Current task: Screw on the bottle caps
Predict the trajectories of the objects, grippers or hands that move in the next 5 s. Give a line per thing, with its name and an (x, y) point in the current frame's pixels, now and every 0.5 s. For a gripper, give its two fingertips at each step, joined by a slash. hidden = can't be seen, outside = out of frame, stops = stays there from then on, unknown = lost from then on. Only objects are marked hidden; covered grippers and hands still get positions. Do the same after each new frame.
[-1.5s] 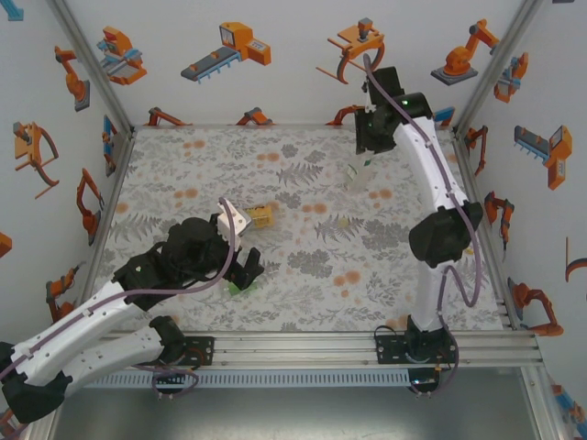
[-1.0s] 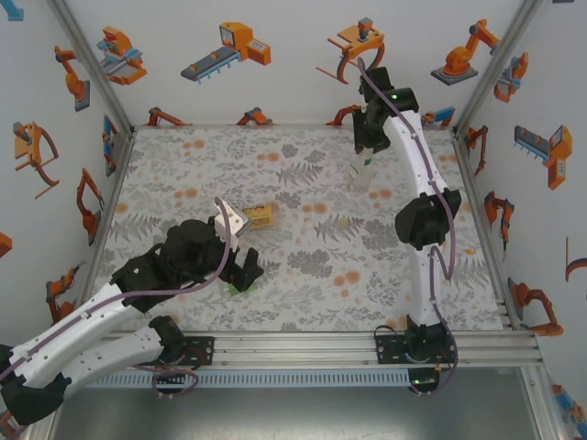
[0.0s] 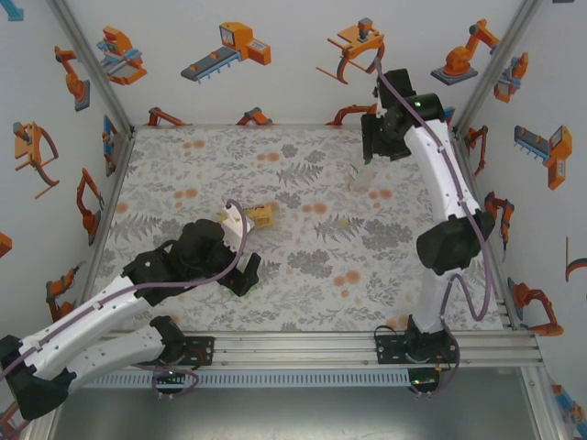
clear bottle with green label: (248, 281) (248, 281) (248, 281) (250, 280) (261, 275) (265, 273) (264, 272) (264, 272) (264, 265) (261, 253) (235, 249)
robot's left gripper: (236, 260)/(257, 278) (235, 266)/(257, 284) (238, 267)/(261, 281) (241, 275)/(262, 284) (259, 272)/(273, 277) (267, 265)/(287, 273) (259, 276)/(276, 284) (260, 278)/(273, 284) (264, 266)/(276, 272) (262, 261)/(271, 271) (240, 255)/(249, 267)
robot's right gripper: (370, 161)/(388, 160) (380, 202)/(398, 202) (382, 223)/(401, 224) (382, 235)/(401, 236) (385, 244)/(404, 244) (388, 249)/(407, 249) (386, 251)/(405, 251) (385, 251)/(404, 252) (381, 250)/(398, 252) (362, 246)/(378, 247) (345, 232)/(361, 233)

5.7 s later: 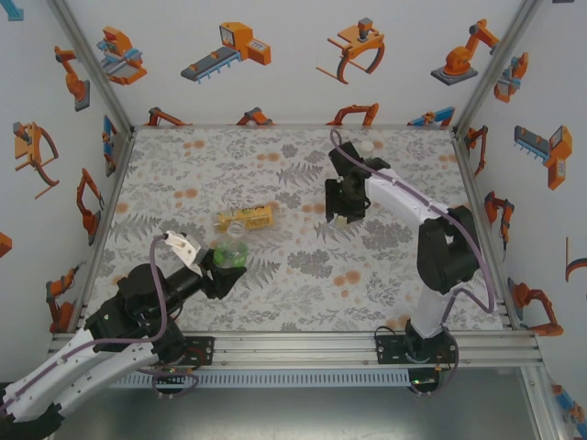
clear bottle with green label: (231, 248) (226, 252) (221, 253) stops
white bottle cap: (310, 224) (310, 224) (310, 224) (310, 224) (310, 224) (310, 224) (310, 224) (310, 224) (311, 226) (312, 230) (309, 241)
robot's left gripper: (234, 256)/(244, 266) (229, 259)/(239, 270) (224, 260)/(235, 270) stops
robot's right gripper: (331, 221)/(344, 222) (304, 222)/(316, 221) (302, 223)/(314, 222) (302, 224)/(312, 224) (302, 223)/(312, 222) (304, 223)/(314, 222) (305, 223)/(315, 221) (306, 226)/(316, 225) (308, 228)/(314, 228) (310, 232)/(313, 231) (306, 241)/(309, 241)

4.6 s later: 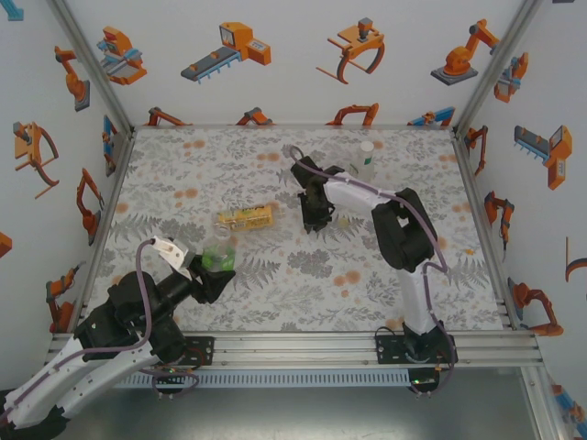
clear bottle with green label: (219, 252) (221, 252) (229, 249) (229, 249) (229, 249) (228, 248) (229, 249) (230, 250) (230, 250) (230, 250) (233, 254)
white bottle cap: (313, 231) (308, 243) (310, 252) (311, 253) (312, 253) (314, 254) (313, 256) (314, 258) (314, 258) (314, 258) (313, 252)
robot's left gripper: (222, 260)/(233, 270) (224, 260)/(235, 269) (233, 259)/(243, 269) (235, 257)/(244, 266) (233, 258)/(243, 266) (234, 260)/(244, 268) stops
robot's right gripper: (310, 233)/(313, 232) (305, 243)/(308, 244) (306, 249)/(309, 250) (314, 244)/(322, 245) (307, 248)/(316, 246) (309, 253)/(318, 251) stops

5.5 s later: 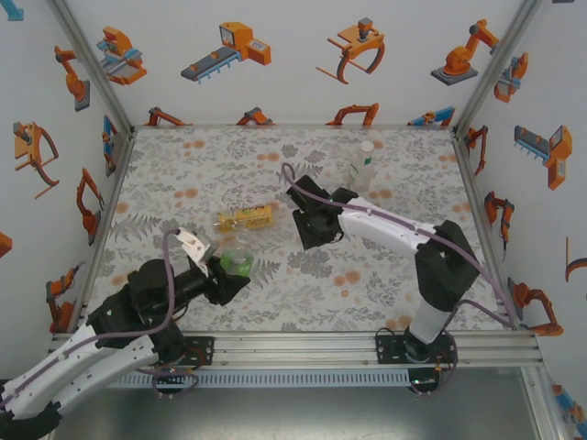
clear bottle with green label: (237, 258) (251, 277) (264, 279) (270, 281) (275, 284) (279, 287) (279, 289) stops
white bottle cap: (312, 247) (311, 254) (316, 262) (313, 266) (311, 271) (309, 274) (308, 277) (308, 279) stops
robot's left gripper: (239, 267)/(248, 278) (250, 279)/(256, 293) (262, 281)/(264, 297) (272, 284)/(272, 300) (274, 287)/(274, 303) (275, 289)/(275, 305) (275, 293)/(274, 308) (276, 292)/(275, 308) (279, 292)/(277, 308) (280, 297)/(277, 313) (277, 287)/(276, 304)
robot's right gripper: (308, 248)/(315, 246) (307, 251)/(313, 248) (313, 268)/(316, 260) (313, 279)/(313, 270) (308, 278)/(308, 269) (307, 281)/(306, 272) (306, 286)/(305, 276) (306, 287)/(305, 277) (308, 288)/(306, 277) (310, 291)/(308, 280) (307, 284)/(307, 275)

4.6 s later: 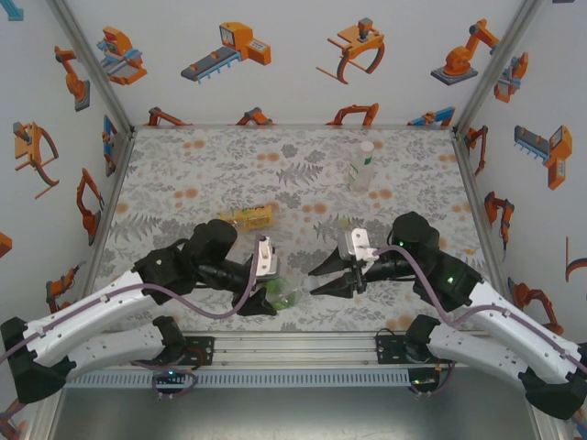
clear bottle with green label: (283, 292) (282, 290) (281, 289) (280, 288) (278, 288) (278, 290) (278, 293) (276, 288) (275, 279) (277, 275) (279, 282)
white bottle cap: (312, 283) (312, 281) (311, 279) (310, 279) (308, 278) (308, 280) (307, 283) (304, 279) (301, 270) (304, 265) (306, 271)
robot's left gripper: (279, 295)/(277, 311) (277, 288)/(277, 304) (275, 289)/(274, 305) (273, 291)/(272, 307) (273, 290)/(272, 306) (274, 291)/(273, 307) (275, 296)/(273, 312) (274, 292)/(273, 308) (269, 278)/(271, 294) (275, 272)/(277, 288) (278, 281)/(278, 298)
robot's right gripper: (310, 290)/(308, 280) (307, 285)/(307, 275) (310, 288)/(309, 278) (307, 291)/(306, 282) (306, 285)/(306, 276) (307, 286)/(307, 277) (306, 292)/(305, 282) (302, 286)/(304, 279) (298, 266)/(302, 270) (301, 255)/(311, 263) (307, 272)/(315, 256)

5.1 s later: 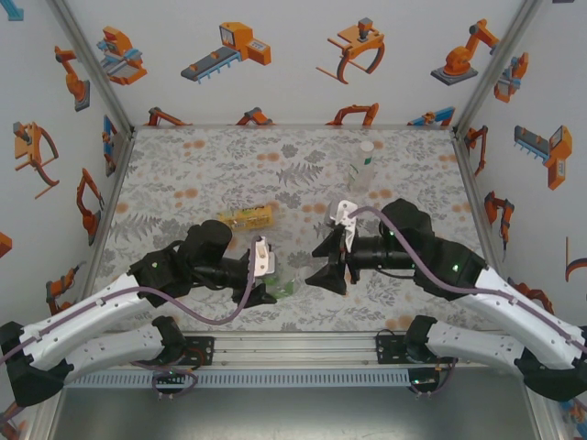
robot's left gripper: (278, 283)/(277, 300) (276, 287)/(276, 303) (276, 286)/(276, 303) (273, 277)/(274, 293) (270, 273)/(273, 289) (275, 274)/(277, 290) (275, 284)/(275, 300) (274, 286)/(273, 303) (273, 286)/(273, 302) (271, 284)/(271, 300) (263, 277)/(265, 293)
robot's right gripper: (307, 279)/(311, 259) (304, 283)/(301, 268) (302, 283)/(301, 272) (299, 271)/(302, 264) (297, 264)/(302, 269) (307, 255)/(317, 256) (309, 284)/(309, 267) (302, 286)/(300, 274) (301, 286)/(299, 274) (297, 279)/(298, 272) (292, 270)/(296, 274)

